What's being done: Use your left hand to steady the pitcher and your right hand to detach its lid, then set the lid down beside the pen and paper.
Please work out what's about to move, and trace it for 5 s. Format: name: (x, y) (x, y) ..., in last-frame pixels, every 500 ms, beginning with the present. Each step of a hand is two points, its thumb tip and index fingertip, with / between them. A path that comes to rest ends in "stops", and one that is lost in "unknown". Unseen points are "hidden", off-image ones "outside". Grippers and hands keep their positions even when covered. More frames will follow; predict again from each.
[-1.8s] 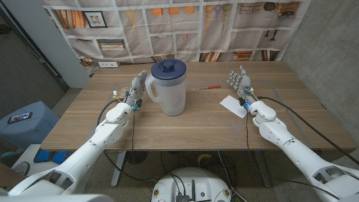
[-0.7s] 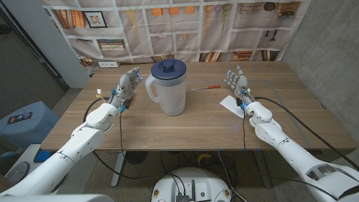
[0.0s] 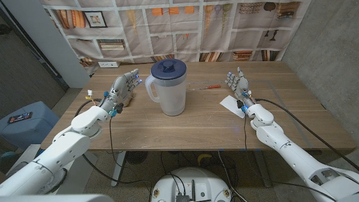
left hand: (138, 70)/(138, 76) (138, 72)/(137, 79) (137, 75)/(136, 81) (138, 78)/(136, 84) (138, 80)/(136, 86) (143, 90)/(139, 82) (147, 94)/(142, 82) (151, 96)/(144, 84) (152, 97)/(144, 85) stops
right hand: (238, 67)/(229, 73) (240, 65)/(231, 71) (242, 65)/(233, 70) (243, 65)/(234, 70) (243, 66)/(234, 71) (245, 67)/(236, 71) stops

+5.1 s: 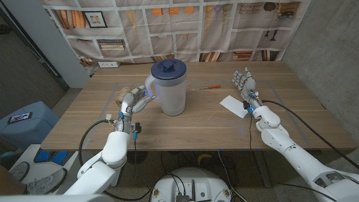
translucent plastic pitcher: (169, 90) (169, 90) (169, 90) (167, 88) (166, 86) (166, 84) (166, 84) (166, 82) stops
dark blue pitcher lid: (169, 70) (169, 70) (169, 70) (167, 69) (166, 69) (168, 69) (168, 67) (168, 66) (169, 65) stops
left hand: (155, 97)/(146, 86) (155, 96)/(147, 87) (153, 95)/(148, 88) (153, 95)/(147, 89) (152, 94)/(147, 88) (151, 93)/(145, 86) (151, 91)/(146, 85) (152, 89)/(147, 83) (153, 87)/(148, 81) (153, 85)/(148, 79) (154, 84)/(149, 78)
right hand: (246, 68)/(237, 72) (247, 68)/(237, 72) (247, 68)/(237, 72) (246, 68)/(237, 72) (246, 68)/(237, 72) (246, 68)/(236, 72) (246, 65)/(236, 70) (242, 59)/(233, 63) (236, 55)/(228, 58) (228, 52)/(222, 54) (223, 54)/(216, 51)

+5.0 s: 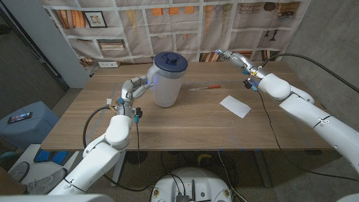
translucent plastic pitcher: (167, 81) (168, 80) (169, 80) (169, 80) (170, 79) (170, 79) (171, 79) (172, 78) stops
dark blue pitcher lid: (171, 63) (172, 62) (173, 62) (174, 62) (176, 62) (176, 62) (177, 61) (177, 61) stops
left hand: (154, 84)/(149, 78) (155, 83)/(150, 77) (155, 82)/(151, 76) (156, 81)/(152, 74) (156, 79)/(152, 72) (157, 79)/(153, 72) (157, 79)/(153, 72) (158, 79)/(154, 72) stops
right hand: (223, 54)/(216, 51) (212, 53)/(210, 48) (205, 54)/(204, 46) (199, 55)/(198, 44) (196, 55)/(191, 42) (193, 54)/(185, 41) (189, 53)/(181, 41) (186, 55)/(178, 42) (184, 56)/(175, 43) (184, 57)/(175, 46) (184, 59)/(176, 49)

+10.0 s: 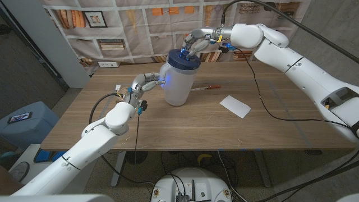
dark blue pitcher lid: (184, 61) (184, 59) (183, 58) (182, 56) (182, 53) (184, 47) (188, 44) (196, 44) (204, 46) (211, 48) (215, 54)
left hand: (165, 82)/(161, 75) (165, 83)/(161, 76) (165, 84)/(161, 77) (165, 84)/(161, 78) (165, 85)/(161, 78) (165, 85)/(161, 78) (165, 85)/(161, 78) (164, 85)/(159, 79) stops
right hand: (187, 58)/(182, 51) (187, 56)/(182, 50) (187, 55)/(182, 48) (187, 53)/(182, 46) (187, 49)/(182, 42) (188, 44)/(184, 37) (192, 40)/(189, 34) (199, 40)/(197, 33) (206, 42)/(205, 35) (212, 45)/(212, 38) (217, 49)/(217, 43)

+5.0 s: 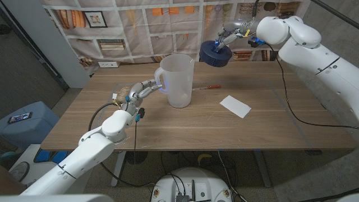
dark blue pitcher lid: (215, 54) (217, 61) (218, 68) (217, 74) (216, 80) (214, 85) (213, 89) (211, 91) (211, 93) stops
left hand: (162, 85)/(157, 81) (162, 84)/(157, 79) (159, 83)/(153, 76) (153, 81)/(148, 73) (146, 77)/(141, 69) (141, 71)/(137, 66) (139, 67)/(136, 64) (137, 66)/(134, 63) stops
right hand: (217, 49)/(217, 43) (218, 57)/(218, 51) (218, 64)/(218, 58) (217, 70)/(217, 64) (216, 76)/(216, 71) (214, 82)/(214, 77) (213, 86)/(212, 81) (212, 88)/(211, 83) (211, 89)/(210, 83) (208, 89)/(210, 80) (206, 88)/(210, 77)

